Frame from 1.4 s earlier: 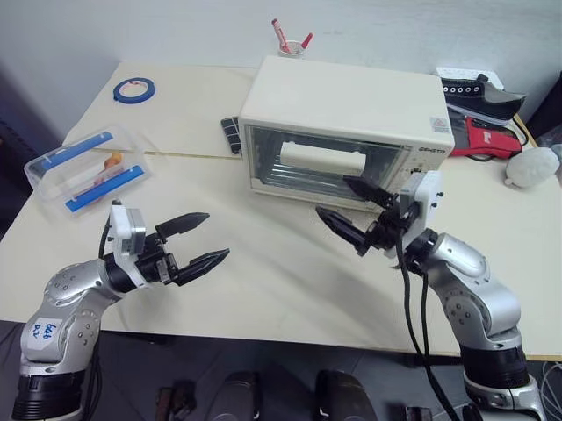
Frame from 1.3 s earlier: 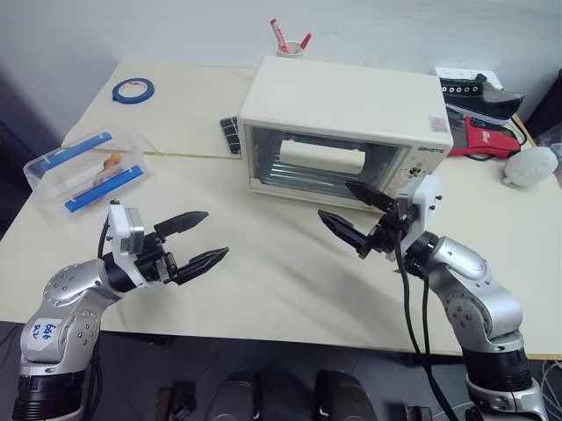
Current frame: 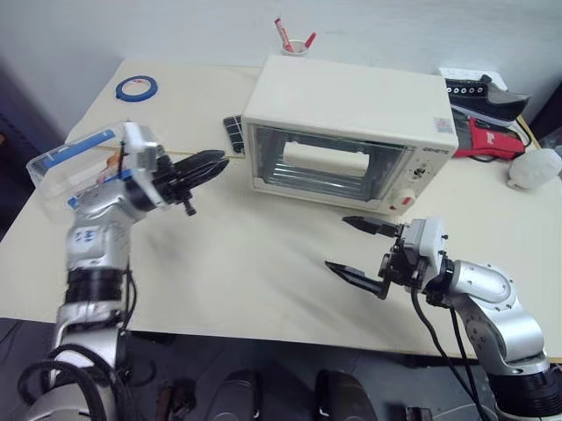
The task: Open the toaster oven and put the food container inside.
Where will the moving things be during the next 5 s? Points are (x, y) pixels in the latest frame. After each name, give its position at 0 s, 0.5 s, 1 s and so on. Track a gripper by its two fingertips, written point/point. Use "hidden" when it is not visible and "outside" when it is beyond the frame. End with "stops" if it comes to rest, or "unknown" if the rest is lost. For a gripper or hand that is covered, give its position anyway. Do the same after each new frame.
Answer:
clear food container with blue clips: (90, 169) (83, 171) (81, 172) (81, 172) (83, 172) (85, 172) (75, 175) (85, 171) (73, 174) (63, 175) (64, 175)
glass toaster oven door with white handle: (324, 168) (320, 168) (317, 174) (312, 200) (309, 216) (307, 232) (298, 235) (305, 235) (297, 236) (292, 235) (292, 235)
left gripper: (225, 153)/(229, 160) (221, 162)/(229, 176) (210, 171)/(223, 193) (205, 158)/(210, 166) (225, 191)/(229, 199) (245, 223)/(248, 233) (155, 225)/(169, 244) (24, 263)/(27, 267) outside (38, 177)/(28, 194) (38, 186)/(33, 196)
right gripper: (342, 218)/(325, 261) (351, 193)/(327, 230) (357, 178)/(328, 211) (345, 224)/(321, 263) (384, 227)/(355, 266) (423, 230)/(390, 269) (357, 209)/(334, 255) (327, 209)/(310, 260) (322, 212)/(302, 263) (326, 207)/(304, 258) (332, 204)/(308, 252)

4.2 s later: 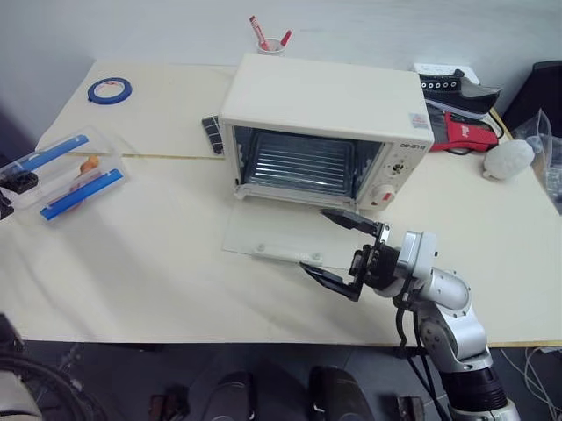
clear food container with blue clips: (62, 176) (64, 175) (64, 175) (71, 175) (78, 175) (80, 175) (77, 175) (78, 175) (78, 174) (77, 171) (76, 169)
left gripper: (37, 177)/(26, 195) (40, 177)/(30, 193) (37, 191)/(35, 198) (30, 193)/(30, 199) (24, 194)/(25, 199) (32, 180)/(27, 192) (46, 160)/(31, 181) (45, 170)/(33, 188) (47, 180)/(37, 194) (40, 185)/(35, 195) (33, 190)/(34, 195)
right gripper: (320, 210)/(299, 262) (331, 205)/(307, 254) (333, 203)/(308, 250) (339, 207)/(316, 253) (346, 211)/(324, 257) (351, 213)/(329, 258) (355, 212)/(330, 256) (358, 214)/(332, 257) (361, 216)/(335, 258) stops

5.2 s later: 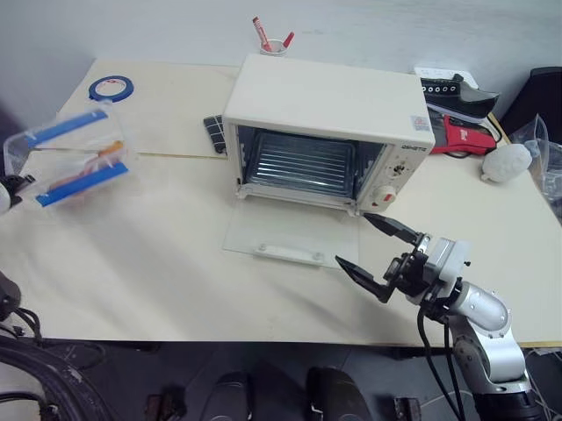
clear food container with blue clips: (70, 158) (77, 189) (230, 237) (290, 215) (289, 213) (286, 213) (288, 213) (313, 185) (309, 161) stops
left gripper: (19, 180)/(21, 184) (19, 193)/(21, 196) (177, 213)/(177, 217) (234, 203)/(234, 206) (255, 197)/(255, 201) (211, 207)/(214, 213) (241, 243)/(242, 246) (263, 222)/(264, 225) (269, 178)/(270, 182) (236, 197)/(242, 214) (204, 215)/(214, 247)
right gripper: (363, 214)/(335, 256) (362, 213)/(339, 259) (379, 234)/(355, 281) (398, 237)/(365, 280) (402, 236)/(365, 276) (350, 276)/(343, 289) (302, 269)/(301, 273) (327, 223)/(326, 225) (337, 190)/(335, 193) (353, 222)/(352, 225) (369, 253)/(368, 257)

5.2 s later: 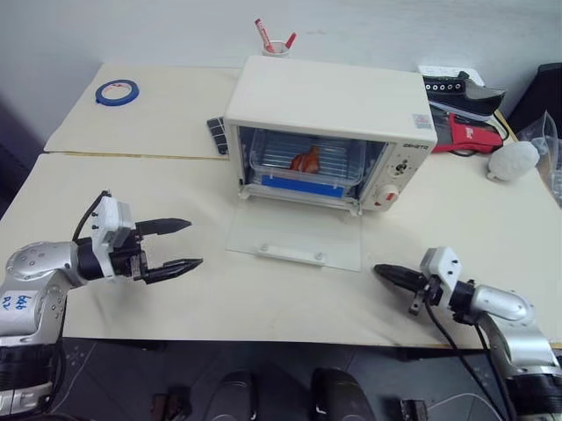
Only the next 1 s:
glass toaster oven door with white handle: (295, 235) (298, 206) (306, 169)
left gripper: (191, 223)/(203, 261) (190, 215)/(204, 252) (190, 203)/(207, 240)
right gripper: (375, 266)/(374, 269) (371, 227)/(369, 230) (379, 177)/(377, 181)

